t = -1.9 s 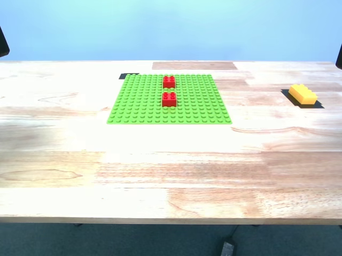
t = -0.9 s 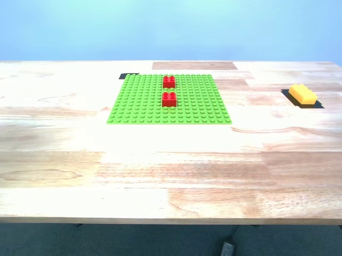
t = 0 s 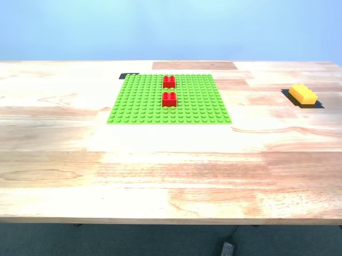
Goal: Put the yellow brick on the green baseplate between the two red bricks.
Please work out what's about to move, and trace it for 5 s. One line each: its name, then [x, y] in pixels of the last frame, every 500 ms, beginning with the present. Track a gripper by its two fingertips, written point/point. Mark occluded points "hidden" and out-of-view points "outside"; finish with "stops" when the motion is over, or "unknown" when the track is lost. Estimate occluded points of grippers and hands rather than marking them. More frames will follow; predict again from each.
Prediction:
yellow brick: [303, 94] [303, 94] [304, 94] [304, 94] [305, 94] [271, 48] [222, 32] [173, 62] [172, 80] [173, 89] [172, 89]
right gripper: outside [316, 46]/[340, 45] [310, 63]/[331, 60] [303, 79]/[322, 76] [297, 96]/[313, 92] [265, 51]/[276, 47] [219, 37]/[225, 31] [172, 69]/[174, 61] [172, 86]/[172, 78] [173, 95]/[173, 87] [171, 95]/[172, 87]

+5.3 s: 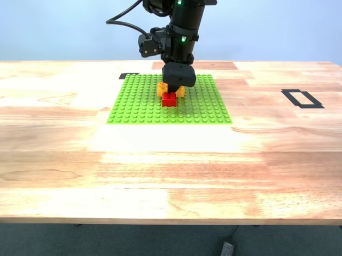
right gripper: [170, 95]/[172, 87] [169, 95]/[170, 87] [170, 96]/[171, 86] [168, 92]/[169, 84] [168, 85]/[169, 80] [168, 79]/[169, 77] [168, 87]/[169, 85] [167, 87]/[168, 85] outside outside outside

